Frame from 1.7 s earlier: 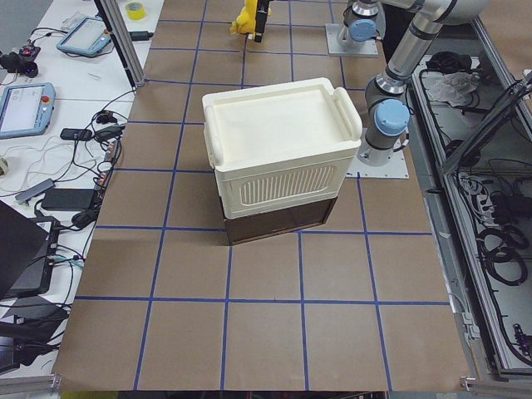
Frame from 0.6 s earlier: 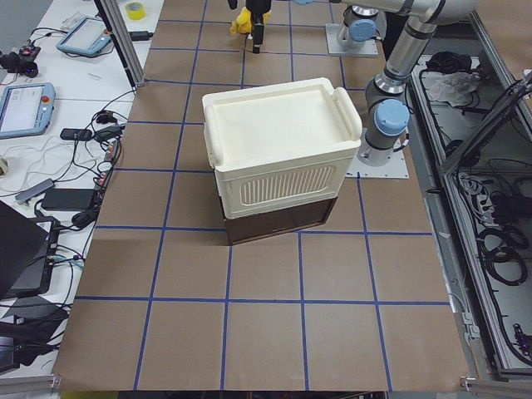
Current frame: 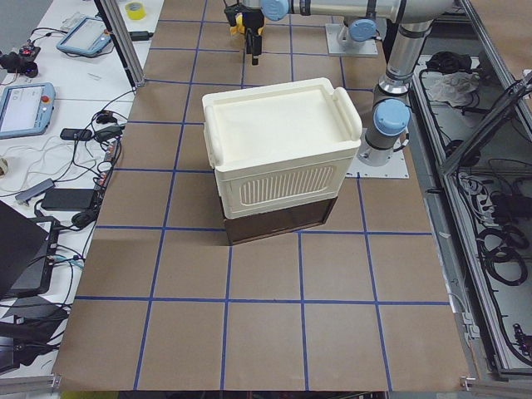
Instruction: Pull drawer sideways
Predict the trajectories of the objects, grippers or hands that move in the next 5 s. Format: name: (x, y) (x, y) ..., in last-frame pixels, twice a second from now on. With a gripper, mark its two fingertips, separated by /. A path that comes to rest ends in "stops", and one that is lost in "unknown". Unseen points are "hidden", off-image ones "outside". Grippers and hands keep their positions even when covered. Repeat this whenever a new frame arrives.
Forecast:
robot's left gripper: (255, 67)/(250, 57) (257, 89)/(253, 86) (260, 108)/(258, 112) (259, 123)/(258, 130) (251, 127)/(253, 137) (254, 135)/(258, 146) (253, 136)/(257, 147) (253, 139)/(257, 149) (254, 143)/(256, 149) stops

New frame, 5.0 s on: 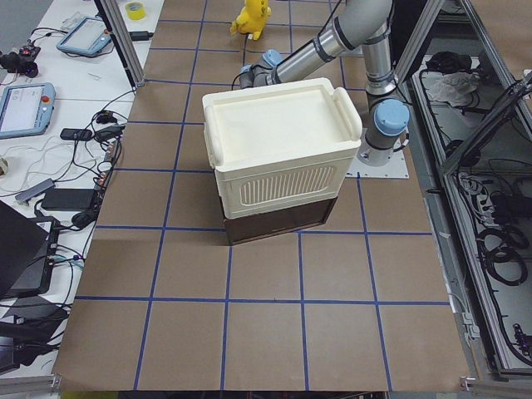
robot's left gripper: (254, 146)/(255, 150) (254, 147)/(255, 150) (253, 147)/(254, 149) (251, 143)/(252, 146) (251, 142)/(251, 144) (251, 139)/(251, 142) (249, 136)/(250, 139) (247, 134)/(248, 136) (245, 131)/(246, 133) stops

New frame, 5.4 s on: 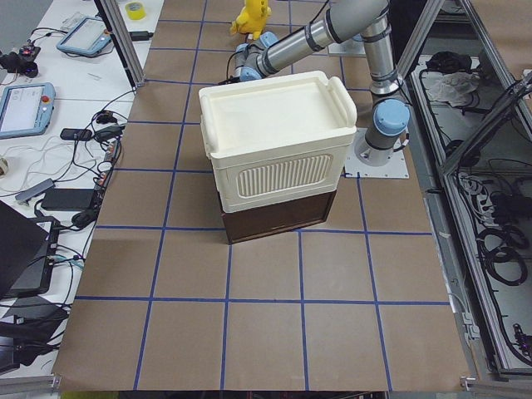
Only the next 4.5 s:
robot's left gripper: (242, 126)/(243, 129) (242, 126)/(243, 128) (241, 124)/(242, 126) (241, 122)/(241, 124) (243, 106)/(247, 110) (241, 72)/(246, 69) (241, 56)/(247, 49) (246, 57)/(251, 49) (246, 60)/(254, 49) (248, 62)/(252, 48)

